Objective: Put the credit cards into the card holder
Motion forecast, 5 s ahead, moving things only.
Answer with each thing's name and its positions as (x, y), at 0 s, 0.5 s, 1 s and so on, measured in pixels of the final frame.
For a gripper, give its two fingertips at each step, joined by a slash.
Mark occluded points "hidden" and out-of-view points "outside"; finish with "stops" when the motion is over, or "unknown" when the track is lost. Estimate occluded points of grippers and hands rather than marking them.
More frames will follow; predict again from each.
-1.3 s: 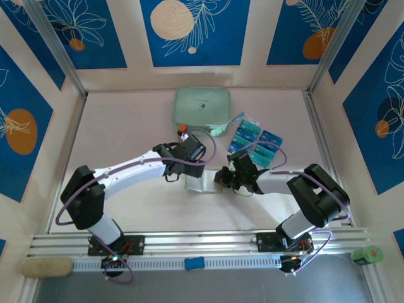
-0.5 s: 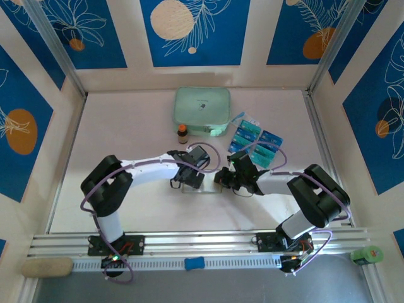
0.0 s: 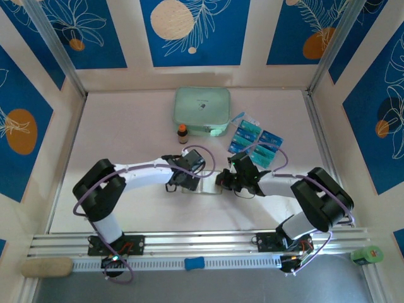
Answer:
blue credit card: (238, 150) (238, 150) (238, 151) (237, 151) (237, 152) (236, 152) (235, 151) (234, 148) (235, 143) (231, 148) (222, 165)
teal credit card: (260, 160) (260, 161) (260, 161) (259, 161) (259, 161) (258, 162) (257, 163) (256, 163) (254, 165) stops
robot's left gripper: (171, 173)/(191, 182) (168, 174)/(189, 182) (167, 174)/(188, 182) (167, 174)/(188, 181) (168, 173)/(189, 181) (168, 173)/(189, 181) (168, 173)/(189, 181) (168, 173)/(189, 181) (170, 170)/(191, 177) (177, 158)/(199, 166) (176, 165)/(195, 176)
robot's right gripper: (217, 181)/(217, 181) (216, 152)/(224, 153) (226, 146)/(239, 144) (232, 144)/(240, 141) (234, 146)/(242, 143) (236, 147)/(241, 145) (235, 147)/(237, 146) (235, 147)/(235, 147) (234, 142)/(234, 142) (233, 141)/(234, 141) (226, 165)/(226, 165)

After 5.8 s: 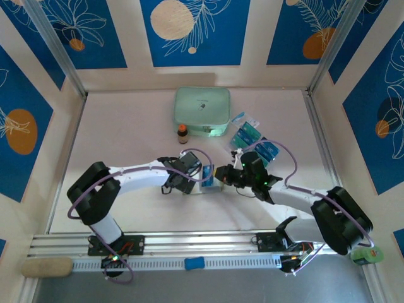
blue credit card: (208, 175) (205, 176) (206, 177) (205, 179) (204, 180) (203, 180) (202, 181) (201, 181) (200, 181) (198, 181) (196, 182)
robot's right gripper: (214, 173)/(215, 173) (211, 172)/(211, 173) (213, 175)/(213, 175) (212, 175)/(212, 175) (211, 177)/(211, 177) (211, 180)/(211, 180) (208, 179)/(208, 179) (201, 177)/(205, 178) (202, 176)/(204, 176) (201, 179)/(202, 179) (196, 178)/(196, 178)

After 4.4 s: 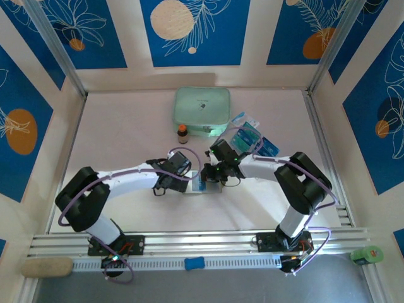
blue credit card: (199, 181) (196, 182) (194, 183) (192, 184) (190, 184) stops
robot's left gripper: (159, 176)/(181, 182) (160, 176)/(181, 182) (158, 175)/(179, 181) (155, 180)/(176, 186) (155, 180)/(177, 186) (154, 178)/(175, 183) (152, 176)/(173, 180) (152, 177)/(173, 181) (152, 177)/(173, 182) (149, 175)/(171, 179) (147, 167)/(170, 168)
robot's right gripper: (203, 178)/(203, 178) (195, 181)/(195, 181) (199, 175)/(199, 175) (199, 180)/(199, 180) (197, 182)/(197, 182) (195, 183)/(195, 183) (197, 182)/(198, 182) (197, 182)/(197, 182) (196, 182)/(196, 182) (194, 180)/(194, 180) (210, 168)/(210, 168)

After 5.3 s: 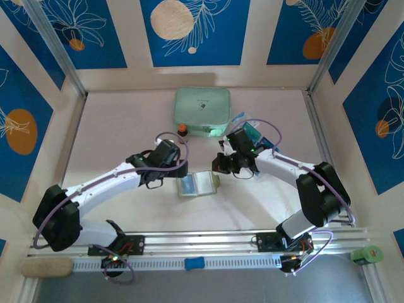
robot's left gripper: (159, 166)/(182, 167) (178, 174)/(201, 177) (178, 176)/(200, 180) (175, 179)/(197, 182) (175, 180)/(196, 184) (177, 180)/(194, 184) (177, 181)/(194, 184) (177, 181)/(195, 184) (172, 171)/(193, 174) (151, 173)/(172, 173) (148, 177)/(170, 176)
robot's right gripper: (213, 169)/(213, 169) (209, 175)/(209, 175) (208, 177)/(208, 177) (205, 177)/(205, 177) (204, 177)/(205, 177) (206, 172)/(210, 173) (204, 174)/(208, 175) (200, 174)/(204, 175) (194, 170)/(201, 172) (178, 175)/(186, 178) (178, 177)/(186, 180)

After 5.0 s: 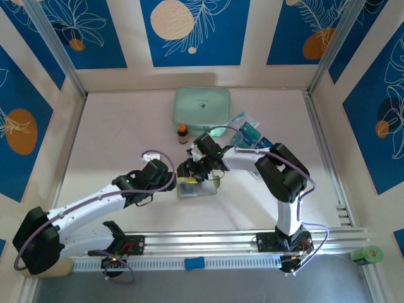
teal credit card: hidden (252, 166) (252, 166) (252, 166) (252, 166) (252, 166) (252, 166) (252, 166) (252, 165) (249, 161) (244, 155)
robot's left gripper: (149, 177)/(170, 177) (151, 178)/(172, 178) (154, 180)/(176, 181) (158, 182)/(180, 183) stops
robot's right gripper: (178, 177)/(186, 180) (188, 174)/(190, 174) (188, 178)/(188, 178) (191, 169)/(191, 169) (226, 153)/(234, 154) (247, 155)/(255, 155) (250, 160)/(257, 158) (248, 163)/(254, 161) (250, 163)/(253, 163) (250, 160)/(252, 160) (246, 153)/(246, 153)

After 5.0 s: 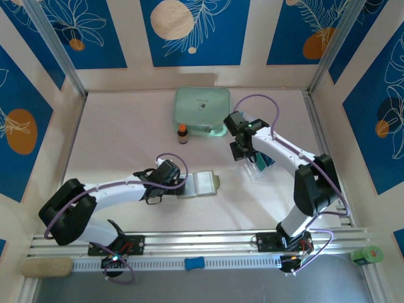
teal credit card: (244, 155) (225, 162) (205, 170) (197, 179) (195, 182) (198, 176) (201, 171) (198, 176) (198, 177) (197, 179) (201, 175)
robot's right gripper: (246, 153)/(246, 153) (225, 150)/(225, 150) (207, 165)/(207, 165) (199, 175)/(199, 175) (199, 177)/(199, 177) (200, 175)/(200, 175) (205, 167)/(205, 167) (202, 171)/(202, 171) (202, 173)/(202, 173) (201, 175)/(201, 175) (206, 170)/(206, 170)

